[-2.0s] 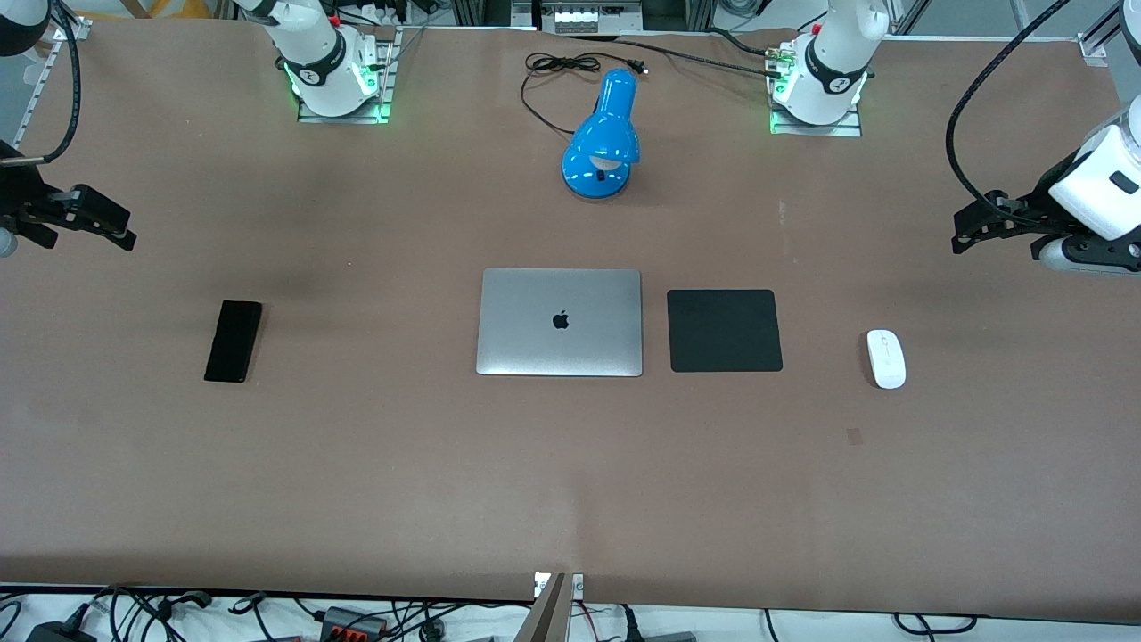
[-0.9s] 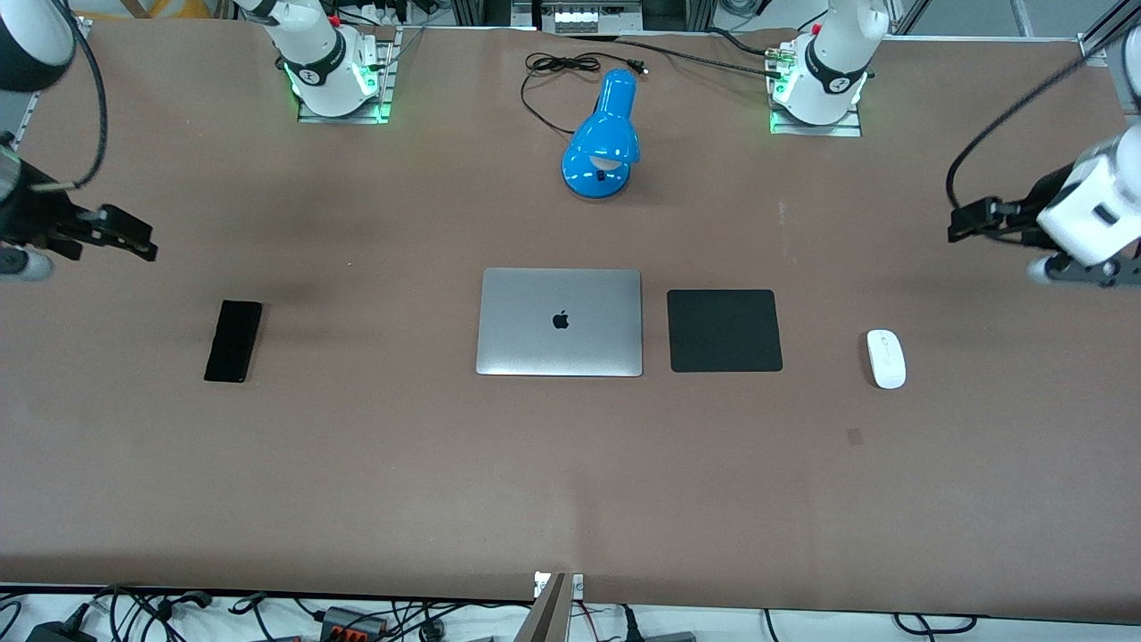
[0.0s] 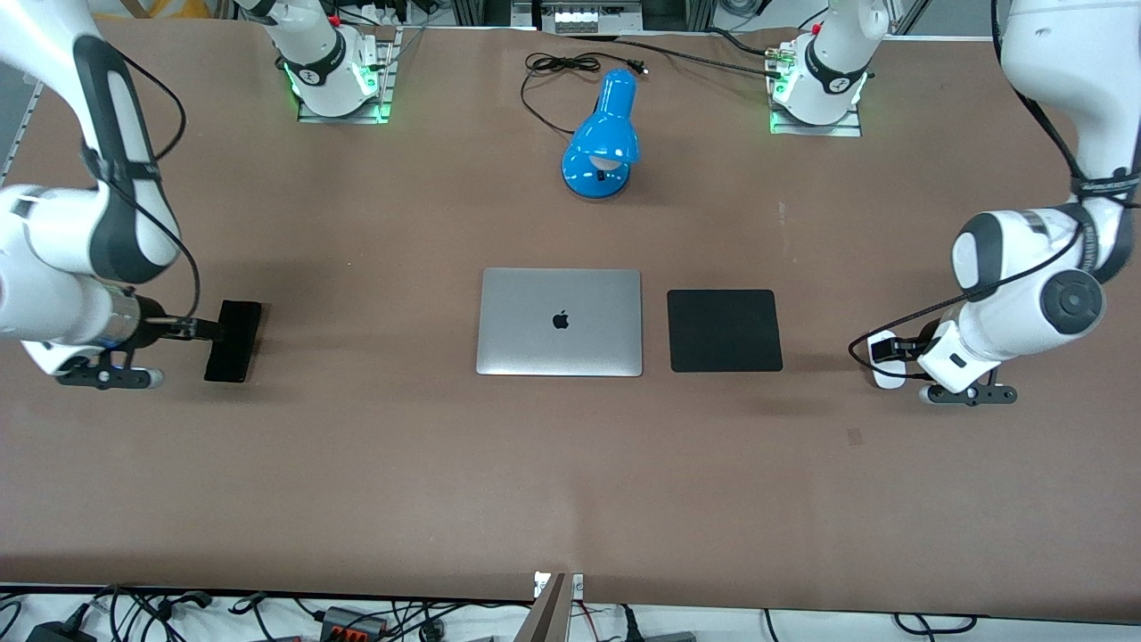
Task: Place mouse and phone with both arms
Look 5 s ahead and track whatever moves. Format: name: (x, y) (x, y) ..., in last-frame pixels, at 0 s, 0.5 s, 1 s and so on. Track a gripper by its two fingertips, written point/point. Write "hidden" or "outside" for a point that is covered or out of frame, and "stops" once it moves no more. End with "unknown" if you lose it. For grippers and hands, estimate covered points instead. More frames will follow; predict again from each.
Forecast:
black smartphone: (234, 341) (234, 341) (234, 341) (227, 343) (219, 347) (248, 358) (324, 351) (395, 342) (433, 334) stops
white computer mouse: (886, 358) (886, 358) (886, 358) (870, 351) (848, 341) hidden hidden hidden hidden (724, 328) (724, 328)
robot's left gripper: (877, 357)/(928, 357) (862, 356)/(909, 356) (865, 360)/(910, 360) (868, 362)/(898, 363) (847, 346)/(880, 350) (745, 322)/(779, 324) (706, 330)/(736, 330) (707, 330)/(737, 330) (703, 333)/(748, 333) (753, 348)/(805, 347) (841, 314)/(906, 324)
robot's right gripper: (166, 331)/(218, 334) (206, 332)/(251, 338) (210, 332)/(253, 338) (212, 334)/(248, 339) (207, 339)/(243, 343) (231, 353)/(273, 351) (311, 348)/(351, 344) (378, 337)/(416, 337) (414, 327)/(451, 330) (420, 325)/(458, 327) (415, 324)/(460, 328)

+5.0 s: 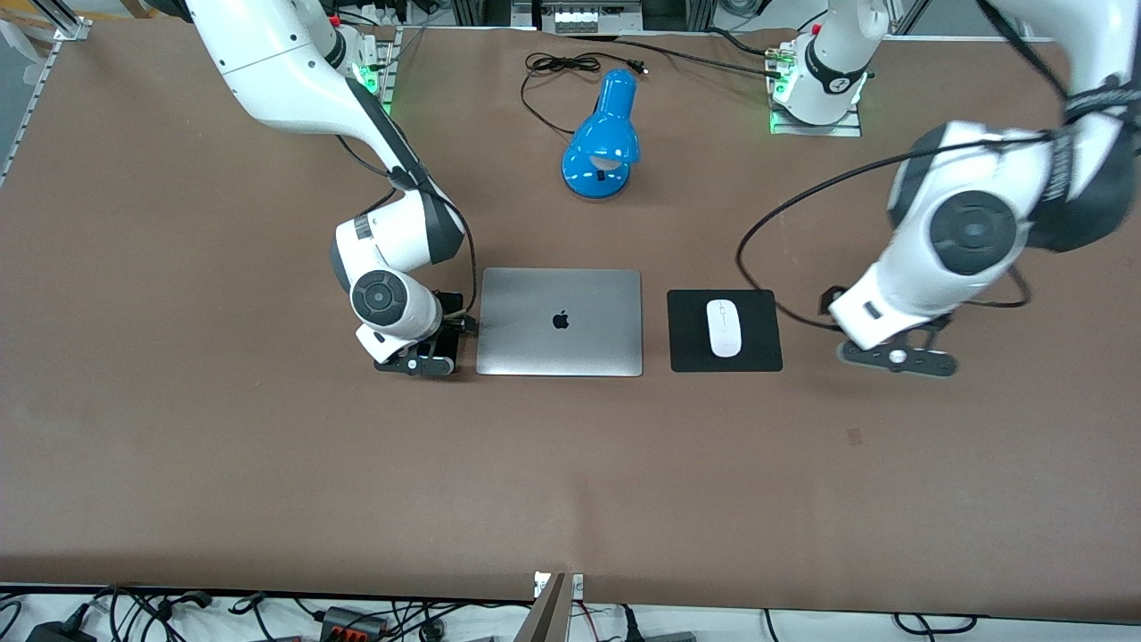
robot's left gripper: (837, 317)/(901, 325) (930, 255)/(1006, 265) (919, 252)/(982, 260) (957, 271)/(1022, 269) (975, 251)/(1044, 250) (964, 247)/(1034, 247) stops
robot's right gripper: (415, 324)/(461, 327) (377, 332)/(428, 338) (297, 335)/(356, 342) (202, 332)/(267, 344) (47, 305)/(118, 312) (33, 290)/(104, 295) (48, 272)/(118, 276) (70, 250)/(139, 251) (63, 249)/(132, 250) stops

